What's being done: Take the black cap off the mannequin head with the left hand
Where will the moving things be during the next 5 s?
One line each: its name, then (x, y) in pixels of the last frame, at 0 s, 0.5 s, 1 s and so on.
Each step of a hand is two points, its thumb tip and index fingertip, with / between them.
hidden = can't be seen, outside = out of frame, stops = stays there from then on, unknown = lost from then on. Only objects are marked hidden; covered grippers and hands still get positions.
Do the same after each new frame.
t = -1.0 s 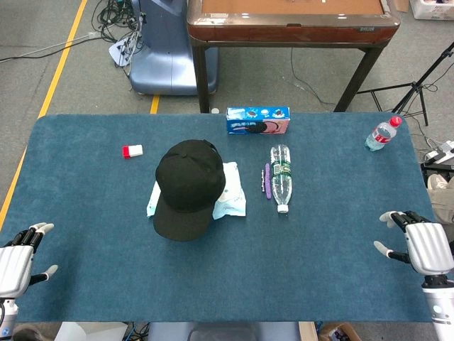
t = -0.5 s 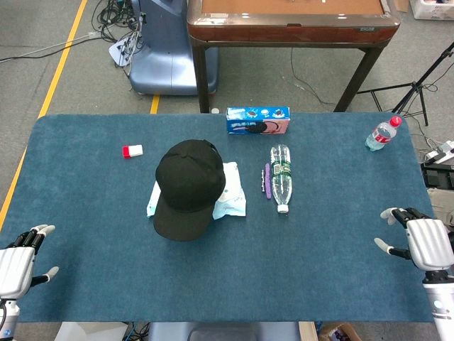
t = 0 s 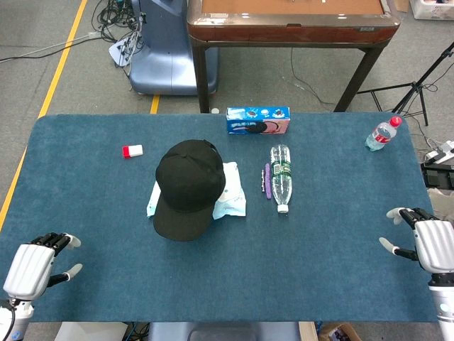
left robot hand: (82, 265)/(80, 244) (113, 264)/(111, 251) (140, 258)/(137, 249) (154, 251)/(154, 242) (166, 246)/(165, 237) (174, 242)/(173, 234) (179, 240)/(177, 231) (180, 237)/(181, 224) (180, 235)/(188, 212) (181, 235)/(189, 213) (179, 232)/(186, 215)
right robot hand: (379, 239)/(387, 215) (383, 238)/(390, 215) (386, 236)/(395, 213) (393, 234)/(402, 211) (398, 233)/(409, 210) stops

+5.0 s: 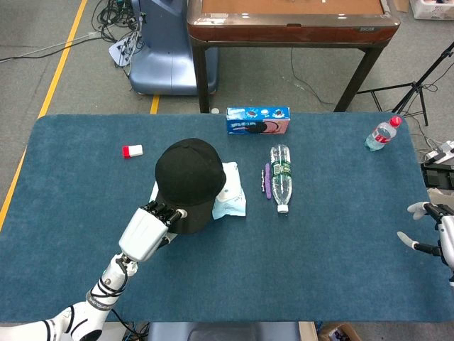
black baseball cap: (189, 185) (187, 183) (187, 183) (187, 179) (184, 171) (182, 160) (171, 142) (141, 136) (101, 155) (88, 179) (97, 207)
left robot hand: (179, 232)/(186, 215) (177, 230)/(184, 215) (176, 229)/(182, 216) (172, 220)/(177, 209) (166, 210)/(171, 199) (164, 195)/(170, 183) (155, 174)/(158, 162) (129, 163)/(132, 152) (94, 176)/(97, 165) (89, 204)/(95, 194) (101, 235)/(107, 222)

